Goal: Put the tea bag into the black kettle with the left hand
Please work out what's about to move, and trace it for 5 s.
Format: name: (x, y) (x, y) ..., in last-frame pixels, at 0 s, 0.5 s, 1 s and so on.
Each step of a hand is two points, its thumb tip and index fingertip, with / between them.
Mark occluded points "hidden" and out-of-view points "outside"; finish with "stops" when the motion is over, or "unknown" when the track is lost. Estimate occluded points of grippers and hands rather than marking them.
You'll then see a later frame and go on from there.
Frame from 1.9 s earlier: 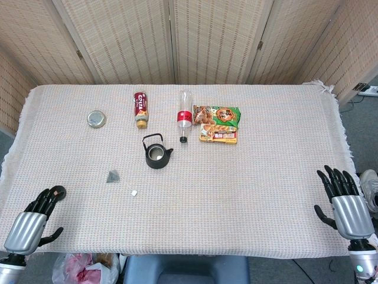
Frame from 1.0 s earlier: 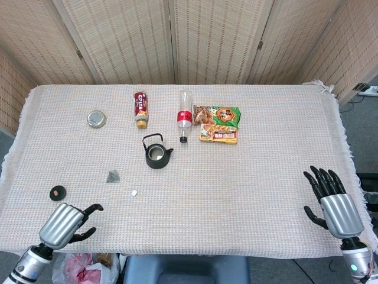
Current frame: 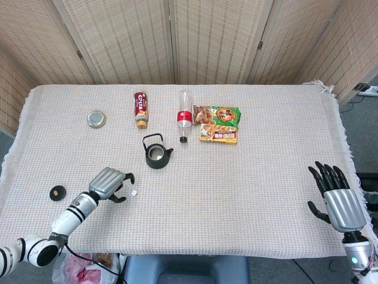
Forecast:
left robot hand: (125, 198)/(132, 183) (128, 198)/(134, 185) (130, 197)/(134, 187) (133, 197)/(136, 188) (134, 197)/(138, 188) (135, 198)/(140, 189) (134, 198)/(138, 189) (134, 198)/(137, 191) (134, 197)/(136, 191) (133, 195)/(135, 190) (134, 190)/(135, 184)

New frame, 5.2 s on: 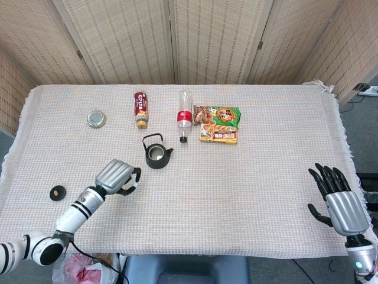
pyramid tea bag: hidden (164, 180) (160, 173) (155, 171) (155, 161) (167, 151) (171, 146) (166, 153) (167, 141) (168, 145) (148, 156)
left robot hand: (135, 188)/(136, 182) (141, 171)/(144, 165) (150, 163)/(152, 157) (156, 157)/(159, 151) (159, 151)/(162, 144) (159, 146)/(162, 139) (159, 143)/(162, 136) (157, 139)/(160, 134) (154, 138)/(157, 132) (153, 137)/(156, 131) (149, 137)/(152, 131)
right robot hand: (309, 205)/(309, 169) (315, 203)/(317, 167) (319, 202)/(324, 165) (323, 199)/(329, 163) (325, 197)/(332, 161) (327, 195)/(334, 159) (328, 194)/(335, 158) stops

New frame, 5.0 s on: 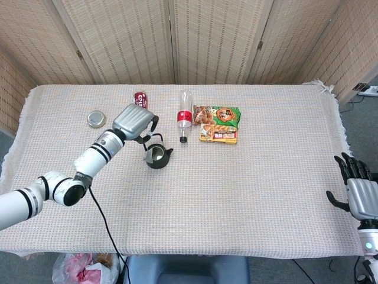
pyramid tea bag: (148, 156) (154, 148) (155, 152) stops
left robot hand: (149, 137)/(152, 131) (148, 137)/(150, 131) (148, 146)/(151, 140) (152, 159)/(155, 153) (157, 180)/(162, 171) (157, 199)/(170, 172) (153, 198)/(168, 164) (149, 185)/(162, 154) (145, 178)/(159, 154) (142, 177)/(158, 154) (140, 177)/(157, 154)
right robot hand: (328, 192)/(335, 156) (327, 192)/(333, 156) (326, 192)/(333, 157) (324, 193)/(330, 158) (321, 196)/(326, 160) stops

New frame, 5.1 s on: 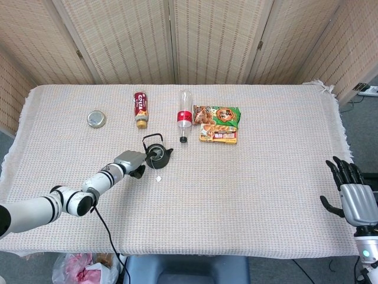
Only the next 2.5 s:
left robot hand: (140, 177)/(157, 154) (140, 177)/(156, 155) (141, 184)/(157, 160) (126, 188)/(140, 160) (92, 198)/(97, 165) (58, 217)/(51, 178)
right robot hand: (322, 196)/(327, 161) (322, 196)/(327, 160) (321, 197)/(326, 162) (319, 201)/(322, 166) (315, 202)/(318, 167) (312, 202)/(313, 167)

